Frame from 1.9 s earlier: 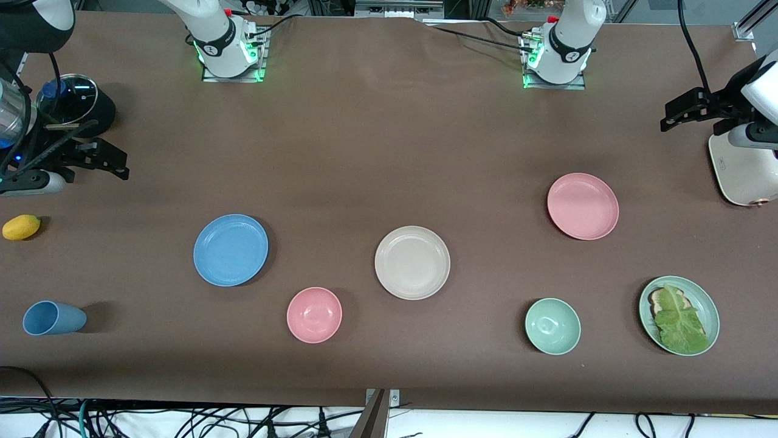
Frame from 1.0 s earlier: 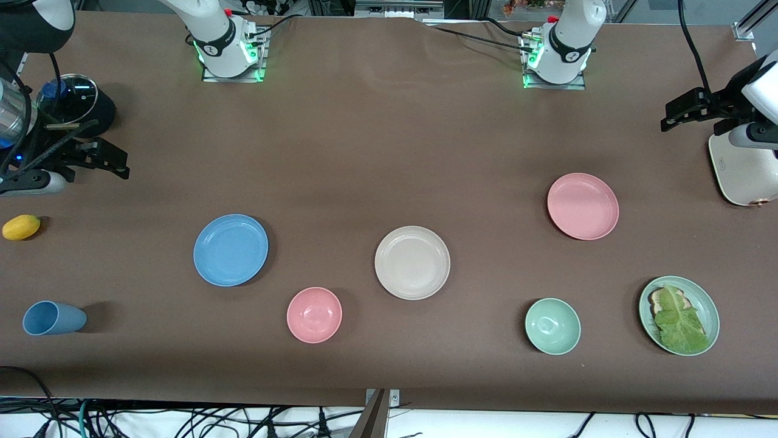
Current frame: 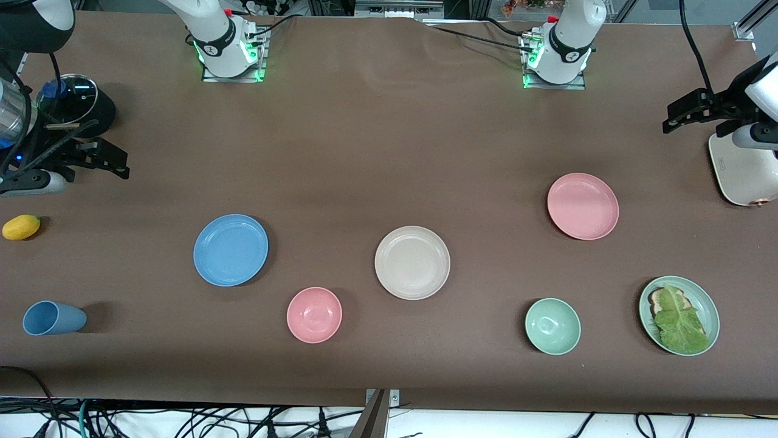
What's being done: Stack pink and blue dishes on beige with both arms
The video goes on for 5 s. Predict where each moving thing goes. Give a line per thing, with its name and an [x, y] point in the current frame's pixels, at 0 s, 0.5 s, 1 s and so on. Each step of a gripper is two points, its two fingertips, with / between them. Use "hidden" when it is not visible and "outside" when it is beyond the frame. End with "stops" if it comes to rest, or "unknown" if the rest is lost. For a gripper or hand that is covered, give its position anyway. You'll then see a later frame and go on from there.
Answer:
robot's left gripper: [665, 128]/[714, 131] [665, 129]/[714, 133] [665, 129]/[714, 133] [659, 139]/[707, 143] [633, 181]/[676, 184] [607, 222]/[647, 225] [603, 237]/[640, 238] [606, 231]/[639, 233] [604, 218]/[634, 223] [596, 212]/[622, 220] [603, 207]/[628, 218]

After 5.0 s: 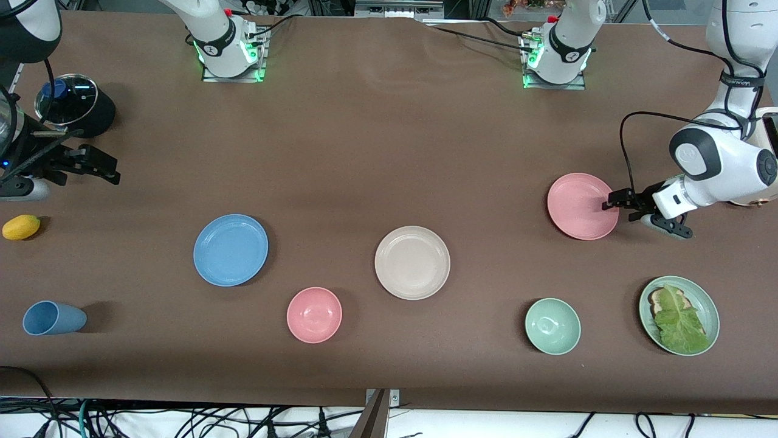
pink plate: [582, 206] [582, 206] [577, 202] [574, 200] [567, 203] [531, 215] [485, 226] [444, 237] [421, 246] [413, 253] [412, 259]
robot's left gripper: [604, 207]/[628, 218] [595, 202]/[617, 212] [601, 206]/[609, 210] [605, 208]/[606, 208] [603, 212]/[604, 213] [563, 221]/[564, 221] [514, 224]/[515, 224] [477, 236]/[479, 237] [456, 243]/[457, 243] [443, 248]/[445, 247] [441, 252]/[451, 250]
robot's right gripper: [67, 181]/[116, 180] [66, 181]/[114, 180] [81, 190]/[127, 189] [125, 231]/[168, 229] [148, 255]/[187, 252] [154, 265]/[191, 260] [166, 256]/[200, 251] [172, 251]/[204, 248] [177, 249]/[206, 246] [181, 247]/[205, 245] [190, 246]/[201, 245]

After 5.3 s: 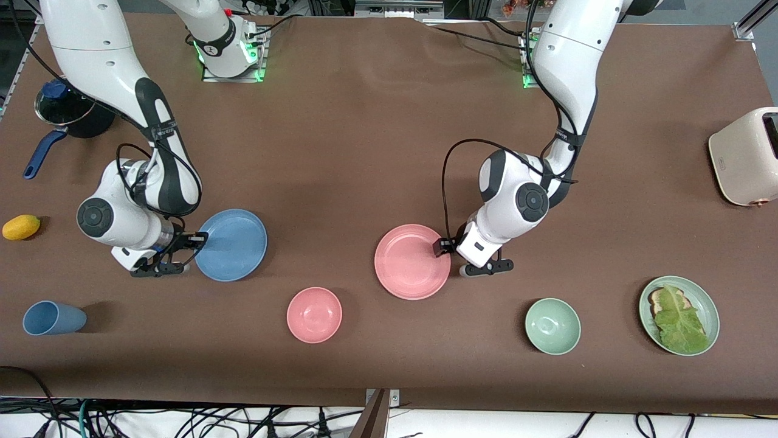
blue plate: [230, 245] [231, 249] [277, 243] [324, 237] [370, 238] [402, 253] [411, 261] stops
robot's left gripper: [436, 253]/[457, 251] [471, 258]/[503, 257] [547, 263]/[579, 269] [603, 262]/[636, 266] [601, 240]/[634, 247] [639, 213]/[679, 225] [653, 186]/[702, 202] [656, 164]/[707, 182] [666, 142]/[720, 160] [668, 134]/[724, 144] [668, 134]/[722, 138]
robot's right gripper: [195, 246]/[199, 246] [192, 251]/[193, 251] [192, 253]/[194, 253] [266, 237]/[268, 237] [330, 232]/[332, 232] [372, 241]/[373, 241] [376, 249]/[378, 249] [372, 250]/[382, 252] [334, 246]/[364, 250] [226, 240]/[267, 243] [146, 206]/[189, 209]

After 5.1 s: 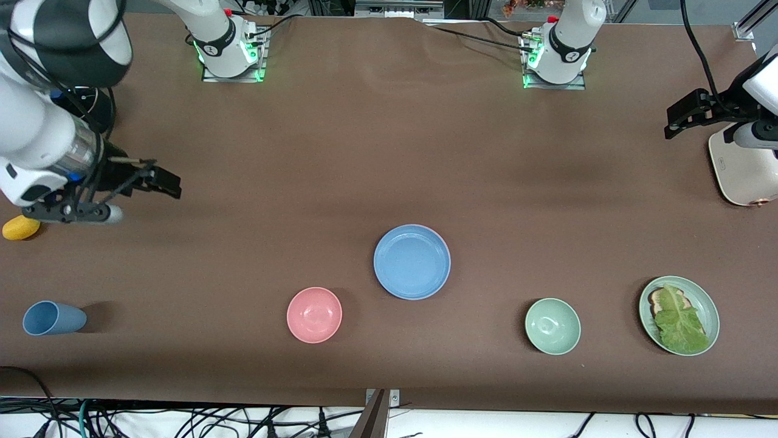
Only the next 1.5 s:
robot's right gripper: [133, 193]/[177, 195] [106, 146]/[153, 146] [102, 132]/[151, 131] [106, 133]/[155, 131]

